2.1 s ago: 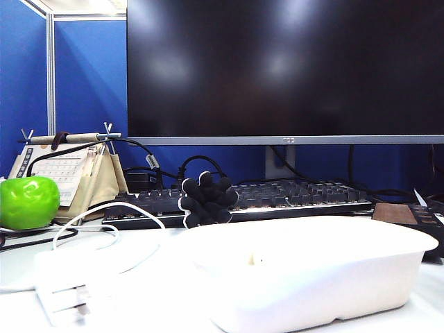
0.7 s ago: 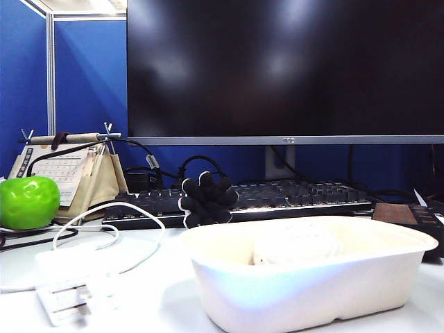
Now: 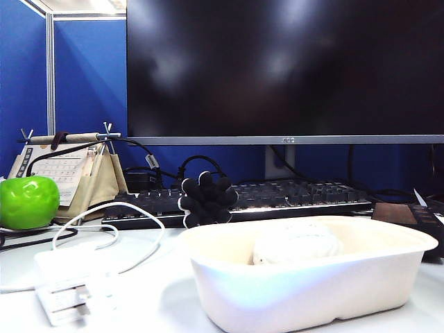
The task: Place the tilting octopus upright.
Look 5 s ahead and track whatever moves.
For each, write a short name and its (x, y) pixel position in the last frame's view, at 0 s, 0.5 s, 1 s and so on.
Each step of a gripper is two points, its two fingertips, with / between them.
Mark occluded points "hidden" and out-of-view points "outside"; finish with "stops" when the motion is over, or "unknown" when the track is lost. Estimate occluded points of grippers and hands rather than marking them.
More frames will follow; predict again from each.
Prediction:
grey and black plush octopus: (207, 202) (207, 202) (207, 202) (207, 202) (207, 202) (207, 202) (207, 202) (206, 202) (197, 203) (197, 201) (206, 207)
robot's left gripper: outside (70, 39)/(72, 36) (60, 57)/(62, 56) (109, 122)/(111, 121) (160, 125)/(163, 124) (171, 163)/(179, 160) (176, 150)/(187, 148) (184, 166)/(196, 162) (184, 208)/(201, 204) (197, 173)/(213, 167) (201, 163)/(216, 154)
robot's right gripper: outside (281, 59)/(281, 59) (277, 153)/(277, 153) (254, 110)/(254, 110) (254, 107)/(254, 107) (256, 114)/(256, 114) (256, 115)/(256, 115) (256, 115)/(256, 115) (258, 122)/(258, 122) (259, 128)/(259, 128) (260, 129)/(260, 129)

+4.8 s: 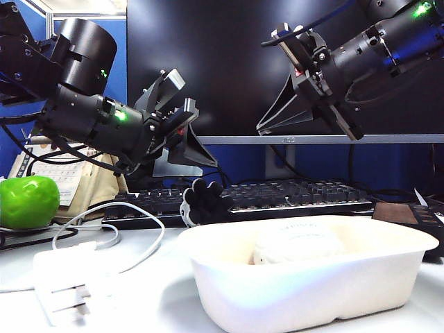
grey and black plush octopus: (206, 207) (206, 207) (206, 207) (206, 207) (206, 207) (196, 207) (192, 207) (192, 207) (192, 207) (195, 206) (197, 207)
robot's left gripper: (201, 173)/(217, 165) (184, 147)/(201, 140) (180, 164)/(197, 161) (179, 181)/(196, 178) (201, 189)/(219, 185) (190, 183)/(208, 182) (179, 148)/(193, 151) (179, 172)/(185, 175) (177, 183)/(190, 188) (181, 183)/(193, 188) (192, 187)/(194, 188)

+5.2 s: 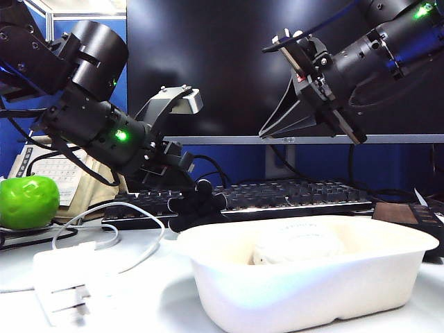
grey and black plush octopus: (198, 207) (201, 198) (198, 174) (207, 143) (202, 176) (213, 197) (206, 213) stops
robot's left gripper: (192, 188)/(194, 188) (197, 177)/(198, 178) (193, 157)/(194, 159) (199, 117)/(200, 119) (201, 137)/(202, 138) (224, 171)/(225, 172) (210, 217)/(212, 218) (212, 215)/(229, 228) (226, 211)/(249, 223) (191, 150)/(213, 162) (201, 144)/(202, 144)
robot's right gripper: (262, 135)/(262, 135) (262, 135)/(262, 135) (268, 136)/(268, 136) (275, 135)/(275, 135) (275, 135)/(275, 135) (275, 136)/(275, 136) (300, 141)/(300, 141) (302, 135)/(302, 135) stops

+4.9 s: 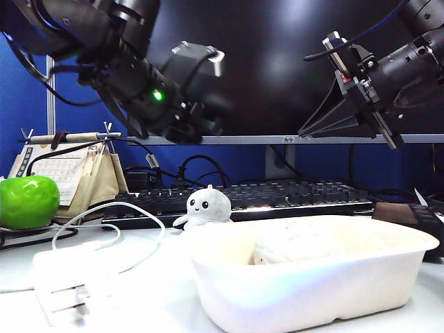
grey and black plush octopus: (205, 214) (205, 214) (208, 215) (214, 216) (229, 217) (242, 218) stops
robot's left gripper: (199, 140)/(201, 140) (204, 168)/(205, 169) (212, 187)/(213, 188) (218, 190)/(219, 190) (232, 192)/(233, 192) (232, 186)/(246, 191) (203, 55)/(219, 56) outside outside stops
robot's right gripper: (302, 135)/(302, 135) (302, 135)/(302, 135) (302, 135)/(302, 135) (303, 138)/(303, 138) (303, 138)/(303, 138) (303, 138)/(303, 138) (301, 128)/(301, 128) (300, 71)/(300, 71) outside outside outside

